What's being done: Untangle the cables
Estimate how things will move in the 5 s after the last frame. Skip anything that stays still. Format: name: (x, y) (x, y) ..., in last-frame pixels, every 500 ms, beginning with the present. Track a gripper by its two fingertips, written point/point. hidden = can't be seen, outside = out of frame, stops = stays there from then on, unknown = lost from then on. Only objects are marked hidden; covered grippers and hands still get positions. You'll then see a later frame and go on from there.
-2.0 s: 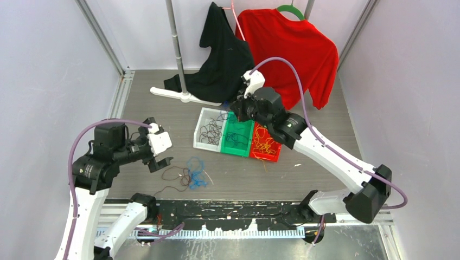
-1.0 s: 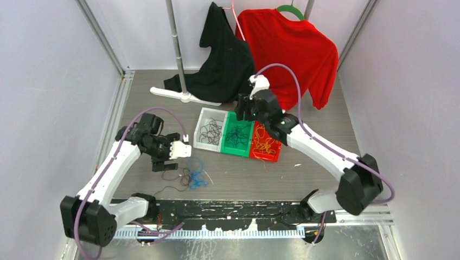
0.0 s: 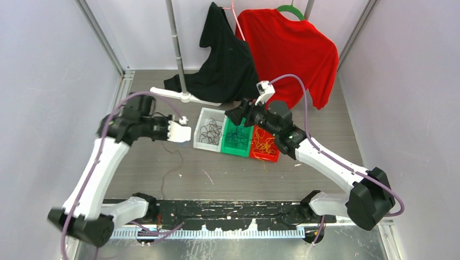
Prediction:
blue cable: (181, 141) (180, 144) (179, 146) (179, 147) (188, 138) (197, 128) (201, 128) (192, 143) (189, 149) (189, 147) (186, 146)
blue cable: (183, 143) (180, 148) (178, 153) (178, 155) (187, 146) (196, 137) (201, 137) (193, 151) (190, 158) (190, 155) (184, 154)
brown cable: (171, 162) (174, 160) (177, 158) (181, 156) (185, 150) (190, 144) (203, 142) (196, 157) (193, 164) (197, 164) (188, 163)
robot's left gripper: (176, 130)/(176, 131) (170, 133)/(170, 133) (169, 134)/(169, 135) (169, 132)/(169, 133) (168, 132)/(168, 133) (166, 141)/(167, 142) (166, 140)/(171, 160) (173, 123)/(181, 135) (178, 125)/(185, 132) (179, 130)/(184, 136) (182, 133)/(183, 134)
robot's right gripper: (226, 112)/(236, 110) (195, 140)/(202, 132) (188, 148)/(191, 140) (183, 149)/(189, 143) (178, 140)/(179, 140) (200, 116)/(200, 116) (195, 122)/(195, 122) (186, 137)/(186, 137) stops

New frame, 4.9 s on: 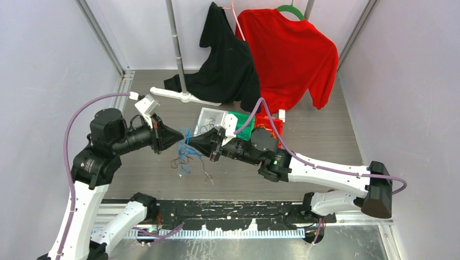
blue cable: (187, 148) (179, 134) (172, 128) (172, 133) (174, 134) (188, 144) (206, 157) (225, 169) stops
blue cable: (185, 156) (176, 142) (166, 136) (166, 140) (167, 141) (184, 149) (205, 161) (226, 172) stops
brown cable: (189, 164) (180, 151) (167, 149) (165, 151) (175, 155) (189, 162) (207, 169) (225, 177) stops
robot's left gripper: (183, 134)/(183, 135) (167, 116)/(167, 117) (163, 114)/(163, 114) (166, 118)/(167, 118) (167, 118)/(167, 118) (165, 117)/(165, 118) (157, 109)/(157, 110) (170, 127)/(173, 133) (172, 135)/(177, 147) (169, 134)/(176, 150) (168, 133)/(175, 150)
robot's right gripper: (185, 140)/(185, 140) (202, 136)/(202, 136) (201, 139)/(210, 125) (179, 152)/(186, 134) (166, 146)/(171, 134) (186, 130)/(187, 130) (217, 132)/(220, 130) (210, 133)/(210, 133) (223, 151)/(234, 144) (220, 159)/(230, 155) (220, 162)/(230, 158)

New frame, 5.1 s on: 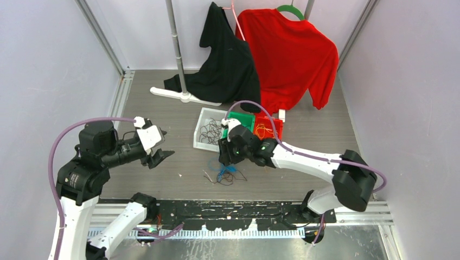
blue cable: (225, 169) (225, 171) (207, 160) (202, 157) (197, 158) (193, 159) (195, 164) (195, 164) (190, 153) (185, 139) (181, 125)
blue cable: (228, 172) (228, 173) (207, 164) (203, 162) (199, 164) (196, 165) (198, 169) (197, 168) (193, 158) (193, 144) (190, 130)
brown cable: (227, 177) (227, 177) (216, 163) (211, 165) (207, 172) (204, 177) (204, 182) (203, 178) (199, 172) (188, 161) (191, 157)
robot's left gripper: (168, 133)/(175, 150) (167, 134)/(174, 150) (175, 148)/(181, 163) (179, 146)/(185, 163) (185, 150)/(188, 164) (182, 155)/(183, 157) (184, 150)/(188, 172) (184, 147)/(189, 164) (178, 147)/(179, 149) (159, 124)/(160, 124) (142, 108)/(142, 108)
robot's right gripper: (220, 160)/(229, 155) (222, 168)/(228, 165) (209, 153)/(209, 153) (200, 151)/(200, 151) (188, 153)/(188, 153) (189, 155)/(189, 155) (191, 155)/(191, 154) (188, 154)/(188, 154) (186, 152)/(186, 152) (205, 147)/(205, 147) (231, 140)/(231, 140)

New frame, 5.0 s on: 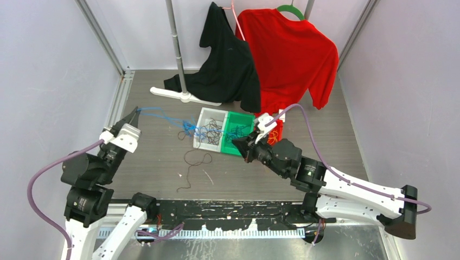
blue cable: (181, 124) (173, 115) (181, 114) (221, 120) (246, 108) (247, 101) (245, 89) (247, 84) (244, 98) (241, 116) (238, 134)
blue cable: (190, 129) (236, 176) (244, 179) stops
brown cable: (192, 157) (217, 167) (228, 169) stops
robot's left gripper: (139, 106)/(140, 106) (119, 90)/(120, 90) (135, 88)/(135, 88) (205, 111)/(205, 112) (233, 117)/(233, 126) (226, 116)/(226, 128) (188, 96)/(197, 117) (182, 103)/(191, 124) (180, 106)/(190, 128) stops
robot's right gripper: (233, 139)/(233, 139) (249, 137)/(249, 137) (242, 131)/(242, 131) (246, 112)/(246, 112) (252, 104)/(253, 104) (252, 92)/(252, 92) (248, 82)/(249, 82) (251, 70)/(251, 69) (246, 74)/(246, 74) (235, 119)/(235, 119) (233, 128)/(238, 127)

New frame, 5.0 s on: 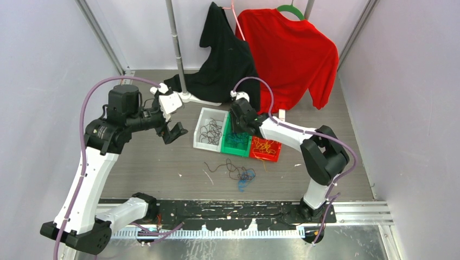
blue cable: (245, 179) (245, 179) (245, 179) hidden hidden hidden (191, 141) (186, 148) (186, 140) (187, 132) (180, 118)
brown cable: (229, 169) (229, 169) (229, 169) (229, 169) (228, 170) (216, 158) (205, 159) (199, 168) (198, 158) (197, 148) (194, 140)
robot's left gripper: (177, 107)/(188, 130) (177, 108)/(187, 131) (177, 107)/(187, 130) (176, 108)/(186, 131) (175, 108)/(185, 132) (176, 117)/(185, 141) (180, 132)/(185, 152) (182, 143)/(184, 153) (181, 143)/(182, 144) (184, 135)/(184, 135) (182, 126)/(182, 126)
robot's right gripper: (232, 128)/(238, 127) (236, 115)/(252, 112) (241, 157)/(257, 152) (235, 188)/(245, 184) (239, 185)/(239, 185) (208, 151)/(208, 151) (188, 145)/(188, 145) (184, 151)/(184, 150) (195, 141)/(195, 141) (205, 137)/(212, 128) (191, 155)/(193, 150)

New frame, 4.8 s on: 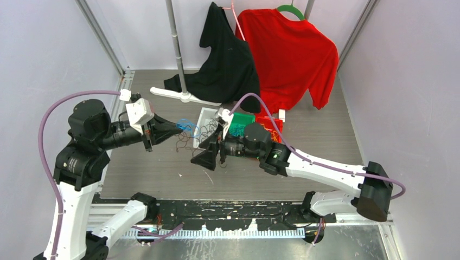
blue cable: (187, 128) (167, 102) (148, 76) (111, 39) (111, 39) (153, 73) (132, 72) (134, 74) (139, 78) (146, 82) (155, 89)
brown cable: (195, 143) (191, 135) (186, 127) (202, 143) (208, 164) (194, 160) (190, 118) (203, 116) (204, 121) (207, 129) (210, 134)
robot's left gripper: (183, 127)/(183, 127) (177, 119)/(178, 120) (157, 87)/(158, 88) (115, 46)/(116, 46) (92, 30)/(93, 30) (151, 74)/(152, 74) (128, 73)/(128, 73) (129, 75)/(130, 76) (135, 79)/(136, 80) (137, 81)/(138, 82) (157, 96)/(157, 96)
robot's right gripper: (191, 159)/(199, 145) (197, 149)/(197, 149) (215, 163)/(215, 163) (219, 172)/(219, 172) (218, 175)/(218, 175) (191, 154)/(191, 154) (189, 110)/(189, 110) (198, 102)/(198, 102) (206, 116)/(206, 116) (209, 130)/(209, 130) (205, 126)/(215, 120)

